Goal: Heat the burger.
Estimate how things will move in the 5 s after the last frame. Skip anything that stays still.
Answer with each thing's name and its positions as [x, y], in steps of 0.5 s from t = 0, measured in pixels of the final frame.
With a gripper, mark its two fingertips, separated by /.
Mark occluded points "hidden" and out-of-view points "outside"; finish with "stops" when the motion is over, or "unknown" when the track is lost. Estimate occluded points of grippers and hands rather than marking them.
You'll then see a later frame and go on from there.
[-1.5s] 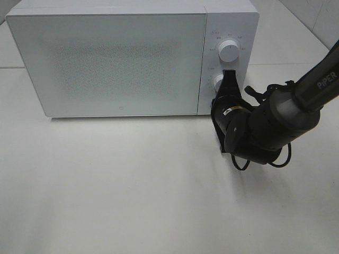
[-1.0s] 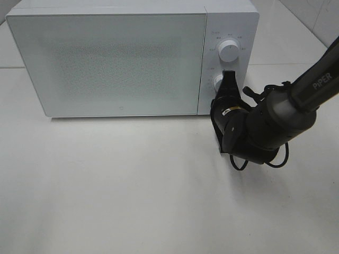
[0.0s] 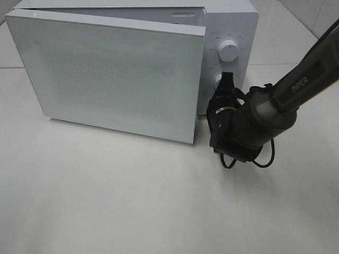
white microwave door: [108, 76] [76, 101] [44, 126] [32, 135] stops
right gripper: [218, 102]/[218, 107] [218, 101]/[218, 107] [218, 101]/[218, 106] [216, 98]/[217, 104] [206, 105]/[208, 110] [205, 122]/[207, 126] [204, 138]/[207, 143] [209, 145]/[213, 149] [206, 134]/[215, 134] [200, 124]/[212, 124] [193, 114]/[206, 115]

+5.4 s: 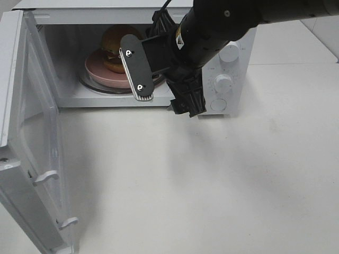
pink plate: [127, 66] [127, 66] [127, 66] [127, 66] [127, 66] [127, 66] [123, 71] [122, 75] [121, 78] [124, 86] [124, 90]
burger: [123, 49] [123, 49] [123, 49] [123, 49] [123, 49] [123, 49] [118, 52] [115, 55] [113, 56] [116, 67] [114, 68]
right gripper: [169, 108]/[178, 108] [151, 101]/[157, 108] [136, 91]/[140, 105] [129, 86]/[131, 105] [132, 80]/[134, 102] [133, 81]/[135, 89] [132, 86]/[132, 92] [132, 90]/[133, 96] [134, 94]/[135, 100] [141, 103]/[142, 109] [149, 107]/[150, 114]

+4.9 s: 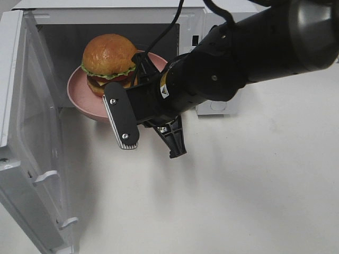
pink plate: [120, 87] [143, 98] [166, 109] [195, 121] [237, 129] [290, 131] hidden hidden hidden hidden [336, 195]
burger: [110, 66] [133, 76] [157, 85] [186, 94] [230, 101] [288, 104] hidden hidden hidden hidden hidden
right gripper: [142, 105]/[144, 112] [173, 115]/[175, 122] [202, 129]/[204, 136] [234, 147]/[236, 154] [280, 154]/[282, 161] [324, 155]/[325, 162] outside outside outside [335, 187]/[335, 193] [329, 194]/[325, 200]

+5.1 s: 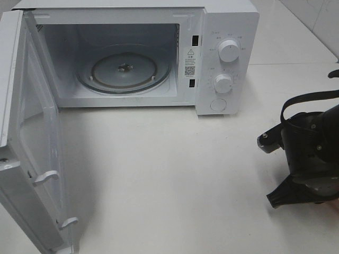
pink plate: [335, 195] [328, 178] stops
right gripper: [328, 194]/[324, 201] [329, 188]/[310, 202] [329, 188]/[295, 189] outside outside outside outside outside outside outside outside

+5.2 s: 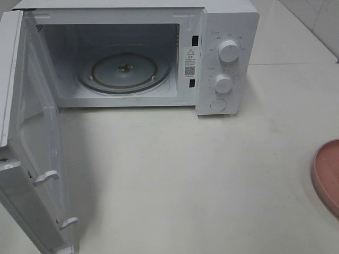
white microwave door: [32, 135] [32, 135] [32, 135] [32, 135] [32, 135] [36, 134] [62, 122] [94, 96] [107, 78] [109, 68] [110, 66]
left gripper: outside outside outside outside outside outside [31, 105]/[32, 141] [72, 96]/[79, 125] [114, 77]/[131, 100] [146, 57]/[171, 74] [168, 51]/[196, 64]

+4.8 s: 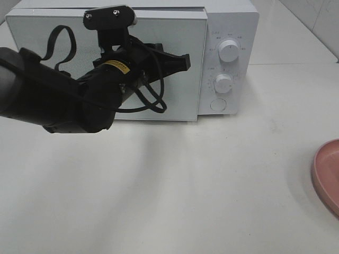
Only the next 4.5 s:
left gripper: [160, 49]/[188, 62] [181, 53]/[209, 66] [206, 66]/[225, 81] [233, 86]/[239, 103] [241, 124]/[240, 152] [193, 136]/[184, 177] [83, 122]/[23, 112] outside outside outside

